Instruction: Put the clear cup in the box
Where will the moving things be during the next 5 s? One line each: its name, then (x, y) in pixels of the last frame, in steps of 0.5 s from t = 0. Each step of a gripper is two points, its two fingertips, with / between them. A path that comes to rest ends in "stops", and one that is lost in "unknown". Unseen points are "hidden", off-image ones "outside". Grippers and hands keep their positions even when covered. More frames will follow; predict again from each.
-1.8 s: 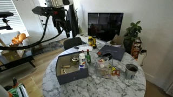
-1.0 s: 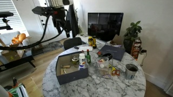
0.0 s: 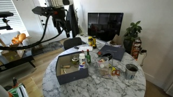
gripper: (69, 37)/(61, 34) (69, 37)/(61, 34) (69, 37)/(61, 34) (69, 37)/(61, 34) (69, 37)/(61, 34) (69, 37)/(61, 34) (69, 37)/(61, 34) (76, 33)/(69, 30) (87, 39)/(82, 34) (97, 43)/(92, 37) (103, 48)/(100, 42)

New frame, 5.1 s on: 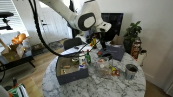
clear plastic cup: (103, 66) (103, 66) (103, 66) (103, 66) (103, 66) (104, 66) (101, 60) (88, 51) (70, 44) (58, 43) (59, 52)
gripper: (105, 50)/(102, 44) (106, 56)/(103, 51) (106, 59)/(102, 54) (107, 62)/(103, 58) (108, 65)/(106, 63) (105, 65)/(105, 64) (107, 58)/(107, 58) (91, 53)/(91, 52) (73, 42)/(73, 41) (59, 38)/(59, 38) (62, 53)/(61, 53)

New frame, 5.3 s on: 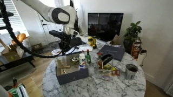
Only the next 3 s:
clear plastic cup: (60, 58) (61, 53) (64, 61) (64, 61) (65, 61) (67, 61) (67, 61)
gripper: (64, 56)/(64, 55) (65, 52)/(64, 52) (67, 56)/(67, 55) (64, 61)/(63, 60) (65, 60)/(65, 60) (64, 64)/(63, 60) (64, 58)/(62, 51)

